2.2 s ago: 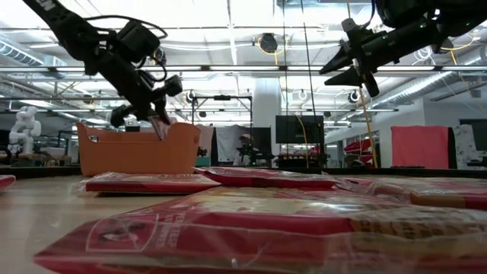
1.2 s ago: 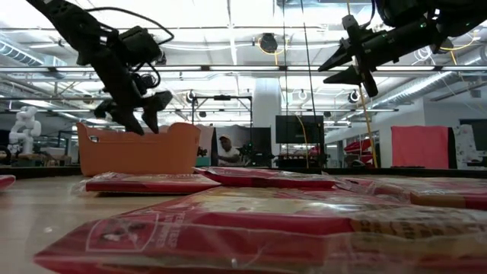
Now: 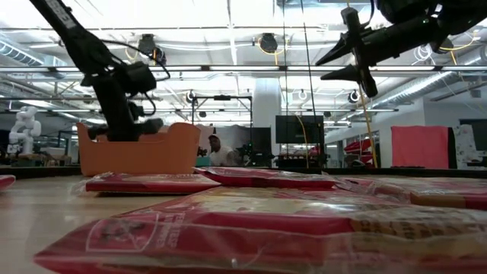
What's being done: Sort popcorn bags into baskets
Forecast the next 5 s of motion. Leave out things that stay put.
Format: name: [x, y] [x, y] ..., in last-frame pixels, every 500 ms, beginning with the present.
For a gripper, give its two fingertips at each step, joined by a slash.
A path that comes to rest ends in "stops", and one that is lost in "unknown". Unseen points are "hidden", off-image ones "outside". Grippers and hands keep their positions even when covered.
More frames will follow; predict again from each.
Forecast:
orange basket: [139, 150] [142, 150] [148, 150] stops
red popcorn bag: [426, 192] [426, 192] [426, 192] [426, 192] [426, 192] [426, 192] [426, 192] [426, 192] [426, 192] [421, 187] [421, 138]
robot's left gripper: [136, 160]/[137, 160] [145, 160]/[146, 160] [153, 157]/[154, 157] [155, 109]/[156, 109] [157, 97]/[158, 96] [176, 69]/[177, 67] [198, 21]/[199, 18] [227, 6]/[228, 3] [230, 8]/[231, 5] stops
robot's right gripper: [315, 65]/[320, 77] [313, 57]/[318, 70] [314, 57]/[318, 70] [313, 44]/[317, 59] [354, 4]/[357, 26] outside outside/[482, 81] outside outside outside outside

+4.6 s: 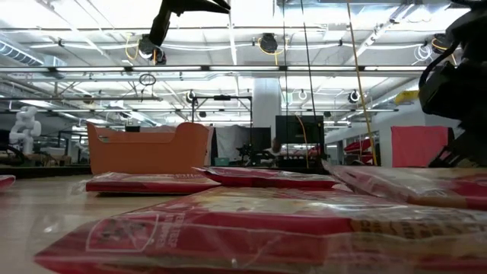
red popcorn bag: [420, 186] [421, 126] [390, 44] [327, 9] hidden hidden hidden hidden hidden hidden hidden
robot's left gripper: [229, 10]/[230, 7] [229, 9]/[230, 6] outside outside outside outside outside outside outside outside outside
robot's right gripper: outside [479, 39]/[479, 39] outside outside outside outside outside outside outside outside outside

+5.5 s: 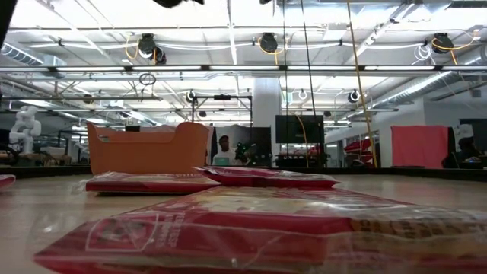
red popcorn bag: hidden hidden [216, 22] [179, 65] [145, 102] [126, 127] [124, 138] [125, 143] [124, 148] hidden hidden
robot's left gripper: outside outside [211, 27]/[212, 22] [178, 65]/[180, 62] [142, 102]/[145, 100] [125, 123]/[127, 121] [132, 133]/[135, 131] [130, 138]/[134, 137] [126, 143]/[137, 139] [122, 129]/[137, 126] [134, 113]/[148, 107]
robot's right gripper: outside outside outside outside outside [284, 9]/[284, 9] stops

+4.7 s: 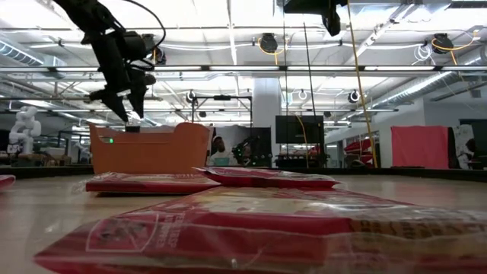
red popcorn bag: hidden hidden hidden hidden hidden hidden hidden hidden [478, 156] [393, 131] [411, 174]
robot's left gripper: [127, 122]/[142, 118] [143, 107]/[156, 99] [164, 94]/[173, 81] [189, 65]/[201, 42] [188, 52]/[202, 24] [196, 50]/[214, 17] [199, 46]/[217, 13] [199, 46]/[217, 13] [207, 42]/[223, 8] [231, 30]/outside [261, 42]/[273, 9]
robot's right gripper: [285, 10]/[285, 10] [292, 11]/[292, 11] [427, 9]/[427, 11] outside outside outside outside outside outside [368, 57]/[368, 57] [361, 61]/[361, 61]

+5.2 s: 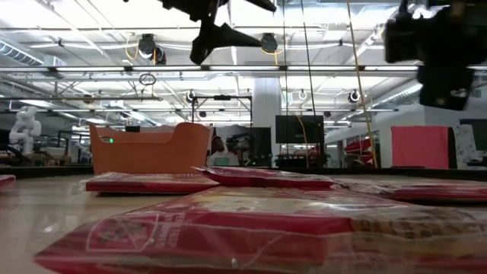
red popcorn bag: [419, 191] [419, 191] [419, 190] [420, 190] [415, 190] [415, 190] [407, 188] [361, 161] [333, 145] [348, 141] [359, 160]
red popcorn bag: [264, 178] [264, 178] [264, 178] [264, 178] [257, 177] [257, 177] [250, 177] [222, 174] stops
robot's left gripper: [261, 43]/[274, 9] [260, 40]/[273, 4] [259, 34]/outside [258, 38]/[271, 0] [257, 44]/[271, 10] [254, 49]/[269, 15] [253, 51]/[268, 17] [255, 51]/[269, 17] [285, 101]/[300, 65] [317, 114]/[325, 81] [331, 68]/[331, 66]
robot's right gripper: [427, 97]/[427, 98] outside outside outside [463, 148]/[459, 149] [442, 161]/[423, 164] [457, 198]/[449, 200] [381, 137]/[381, 137] [343, 98]/[343, 98] [342, 96]/[342, 96] [333, 88]/[333, 88]

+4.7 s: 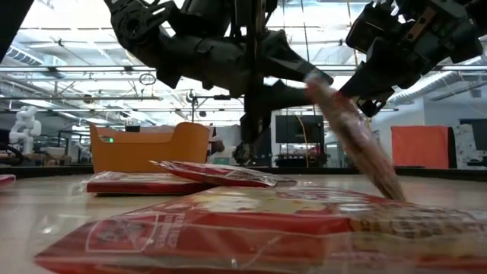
red popcorn bag: [358, 141] [361, 172] [360, 177] [359, 180] [359, 180] [359, 180] [358, 180] [355, 179] [368, 182] [398, 163] [427, 147]
red popcorn bag: [223, 174] [223, 174] [224, 175] [224, 175] [224, 175] [224, 175] [224, 175] [227, 175] [237, 177] [241, 177] [242, 178]
robot's left gripper: [324, 94]/[327, 78] [330, 58]/[330, 57] [306, 16]/[306, 16] [284, 71]/[286, 67] [301, 110]/[310, 92] [307, 146]/[321, 133] [287, 167]/[321, 140] [302, 180]/[331, 155] [325, 177]/[348, 154] [373, 110]/[384, 85] [363, 138]/[382, 108]
robot's right gripper: [340, 94]/[340, 94] [330, 77]/[329, 84] [342, 35]/[339, 53] [378, 63]/[376, 83] [482, 140]/[476, 150] outside [430, 191]/[430, 191] [408, 187]/[408, 188] [409, 192]/[409, 192] [417, 200]/[417, 201] [409, 196]/[409, 197]

